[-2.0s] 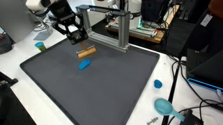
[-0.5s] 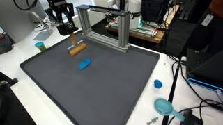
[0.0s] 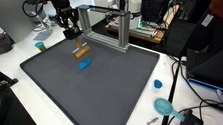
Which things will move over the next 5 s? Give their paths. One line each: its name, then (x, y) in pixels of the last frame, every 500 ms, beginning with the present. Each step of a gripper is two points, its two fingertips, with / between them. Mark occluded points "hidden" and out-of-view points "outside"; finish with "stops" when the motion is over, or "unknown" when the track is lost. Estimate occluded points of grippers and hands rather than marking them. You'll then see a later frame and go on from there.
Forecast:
wooden roller with black grip: (78, 43) (81, 49) (80, 50) (80, 50) (80, 53) stops
gripper: (71, 34)/(77, 30) (75, 42)/(80, 38) (75, 42)/(80, 39) (74, 43)/(80, 39) (75, 46)/(80, 41) (73, 47)/(78, 42) (72, 47)/(77, 42) (72, 47)/(77, 43) (72, 46)/(77, 42) stops

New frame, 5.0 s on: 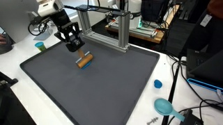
wooden roller with black grip: (80, 53) (81, 54) (82, 54) (82, 54) (83, 55) (87, 56) (88, 56) (80, 49) (76, 40) (85, 23) (91, 13)
gripper: (74, 47)/(79, 42) (74, 47)/(79, 43) (75, 47)/(80, 43) (76, 48)/(80, 43) (76, 48)/(80, 43) (77, 48)/(82, 43) (85, 51)/(89, 46) (68, 34)/(75, 30) (67, 33)/(74, 30) (76, 8)/(84, 5) outside

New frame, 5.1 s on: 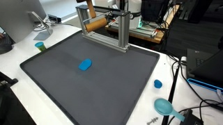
wooden roller with black grip: (92, 12) (98, 11) (101, 12) (103, 14) (102, 17) (101, 18) (102, 15) (104, 15) (107, 16) (109, 17) (110, 18)
gripper: outside outside outside outside (97, 5)/(105, 3) (94, 6)/(100, 5) outside/(102, 0) (99, 3)/(105, 4) (101, 5)/(107, 5) (104, 4)/(111, 4) (107, 2)/(114, 2)

